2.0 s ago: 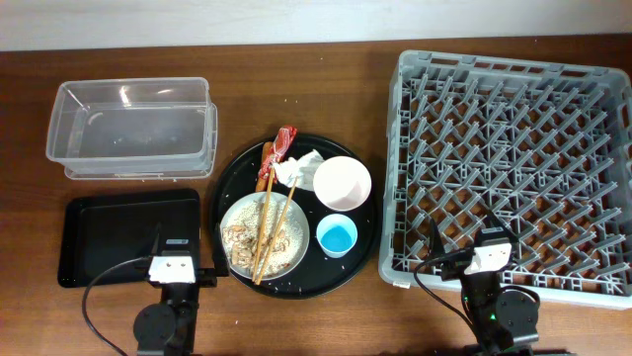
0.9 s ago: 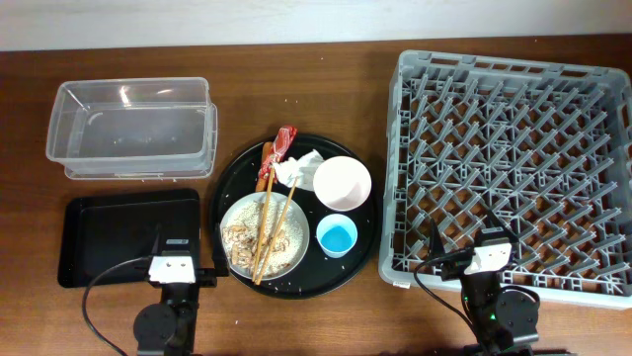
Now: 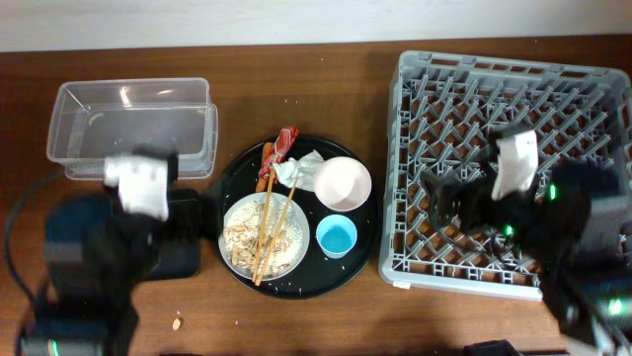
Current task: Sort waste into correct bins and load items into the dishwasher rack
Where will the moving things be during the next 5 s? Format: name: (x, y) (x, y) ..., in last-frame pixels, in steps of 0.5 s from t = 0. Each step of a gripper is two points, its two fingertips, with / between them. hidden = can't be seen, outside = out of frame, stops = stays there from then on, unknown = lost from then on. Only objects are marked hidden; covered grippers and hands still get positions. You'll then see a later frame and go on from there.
blue cup: (337, 235) (337, 235) (330, 238) (330, 160) (380, 168) (535, 187) (524, 231) (524, 231) (524, 231) (524, 231) hidden
pink bowl: (342, 183) (342, 183) (342, 183) (342, 183) (342, 183) (342, 183) (341, 183) (339, 185) (444, 153) (576, 113) (530, 133)
crumpled white napkin: (300, 171) (300, 171) hidden (300, 171) (300, 171) (300, 171) (300, 171) (300, 171) (305, 174) (312, 178) (312, 178)
left gripper: (170, 163)/(223, 180) (313, 227)/(328, 211) (316, 230)/(328, 223) (305, 160)/(306, 150) (316, 169)/(317, 151) (324, 169)/(326, 161) (305, 168)/(306, 156) (222, 175)/(212, 138) (189, 178)/(174, 132) stops
right gripper: (427, 174)/(484, 153) (453, 184)/(463, 147) (450, 186)/(457, 147) (392, 177)/(403, 161) (380, 192)/(397, 149) (520, 189)/(535, 157) (461, 174)/(474, 147) (379, 185)/(392, 178) (449, 151)/(461, 149) (577, 104)/(588, 99) (531, 122)/(544, 120)

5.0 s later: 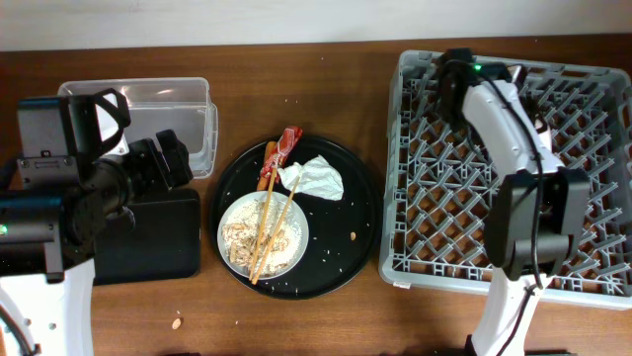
pink bowl: (530, 133) (526, 137) (523, 141) (519, 143) (519, 143) (519, 143) (519, 143) (519, 143) hidden (519, 143) (519, 143)
wooden chopstick: (276, 231) (276, 231) (276, 231) (286, 228) (334, 211) (381, 194) (410, 184) stops
wooden chopstick: (263, 224) (263, 224) (263, 224) (263, 224) (263, 224) (263, 224) (263, 224) (290, 214) (400, 173) (399, 187) (399, 193)
right gripper: (531, 122)/(544, 120) (441, 151)/(455, 151) (351, 181)/(365, 183) (278, 205)/(292, 208) (272, 208)/(287, 210) (266, 210)/(281, 212) (257, 217)/(274, 215) (287, 201)/(298, 200) (412, 157)/(428, 154) (478, 223)/(537, 216) (468, 220)/(529, 220)

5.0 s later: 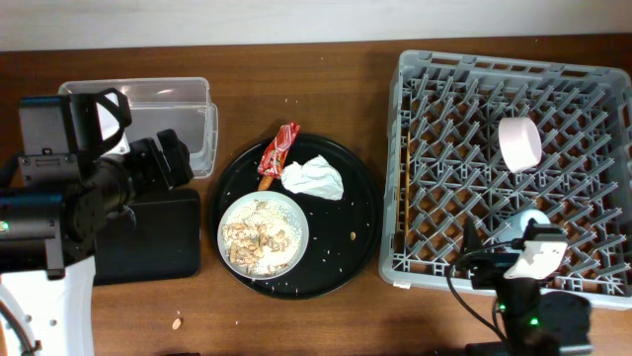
crumpled white napkin: (312, 178) (312, 178) (312, 178) (317, 180) (250, 151) (176, 139) stops
red wrapper: (278, 149) (278, 149) (278, 149) (278, 149) (278, 149) (280, 151) (294, 161) (325, 182) (349, 197) (315, 179) (179, 130)
orange carrot: (273, 168) (273, 168) (273, 168) (273, 168) (273, 168) (273, 169) (284, 173) (308, 184) (327, 192) stops
left gripper: (189, 178)/(174, 132) (189, 178)/(174, 132) (261, 158)/(251, 115) (292, 178)/(318, 173) (240, 141)/(261, 131) (206, 140)/(232, 127) (287, 164)/(303, 162) (323, 177)/(341, 178) (351, 188)/(369, 190) (311, 173)/(324, 173) (184, 118)/(198, 113)
right gripper: (468, 220)/(529, 220) (450, 217)/(508, 215) stops

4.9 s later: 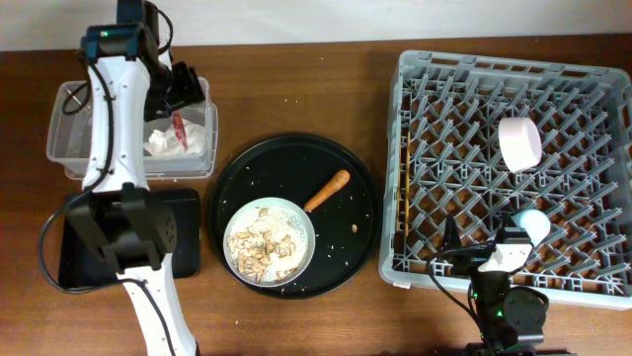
orange carrot: (327, 192) (322, 184) (317, 177) (140, 236) (144, 250) stops
grey plate: (270, 242) (270, 242) (270, 242) (270, 242) (270, 242) (270, 242) (268, 234) (213, 195) (180, 202) (151, 202) (334, 107)
rice and food scraps: (265, 247) (265, 247) (265, 247) (265, 247) (265, 247) (265, 247) (264, 239) (208, 199) (178, 220) (154, 236) (151, 231)
left gripper: (170, 113)/(184, 107) (243, 141)/(257, 139) (316, 170)/(331, 172) (128, 232)/(142, 223) (255, 206)/(274, 193) (307, 255)/(320, 258) (304, 254)/(315, 257) (259, 201)/(272, 200) (196, 199)/(205, 201) (145, 195)/(151, 200) (335, 122)/(337, 131)

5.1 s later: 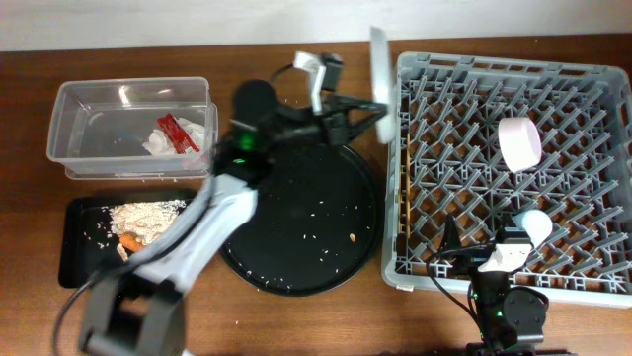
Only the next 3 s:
grey plate: (380, 85) (423, 171) stops
left gripper: (382, 105)/(384, 114) (386, 138)/(386, 149) (277, 183)/(305, 188) (169, 227)/(224, 226) (149, 228)/(209, 228) stops

